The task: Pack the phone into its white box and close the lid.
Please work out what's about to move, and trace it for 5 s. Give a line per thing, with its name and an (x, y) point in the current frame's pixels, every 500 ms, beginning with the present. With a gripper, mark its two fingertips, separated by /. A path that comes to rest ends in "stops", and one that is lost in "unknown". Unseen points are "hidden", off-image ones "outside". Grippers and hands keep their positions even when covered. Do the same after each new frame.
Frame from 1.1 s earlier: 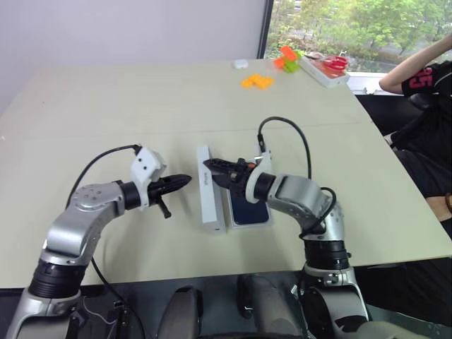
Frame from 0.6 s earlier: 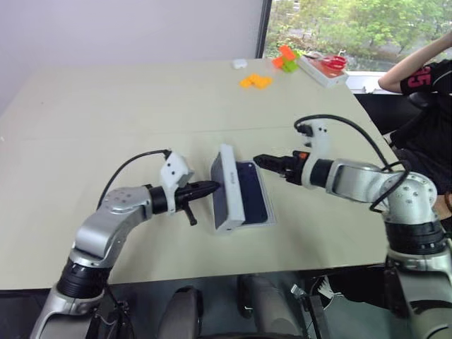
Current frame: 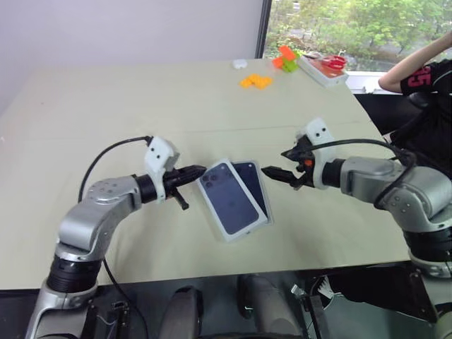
white box lid with phone picture: (232, 200) (234, 200) (243, 196) (247, 194) (249, 192) (249, 191) (251, 190) (254, 191) (254, 192) (253, 193) (251, 194)
left gripper: (206, 168)/(205, 171) (194, 197)/(192, 200) (216, 196)/(214, 198) (222, 190)/(220, 192) (224, 185)/(223, 187) (225, 181)/(224, 184) (226, 181)/(225, 184) (229, 182)/(228, 184) (226, 178)/(225, 181) (226, 171)/(224, 173) (231, 167)/(230, 169)
right gripper: (281, 154)/(261, 169) (268, 174)/(268, 176) (264, 179)/(263, 181) (265, 180)/(264, 182) (267, 180)/(267, 182) (268, 181)/(268, 183) (269, 181)/(269, 183) (272, 180)/(272, 182) (279, 178)/(279, 180) (278, 189)/(278, 191) (261, 211)/(262, 213)

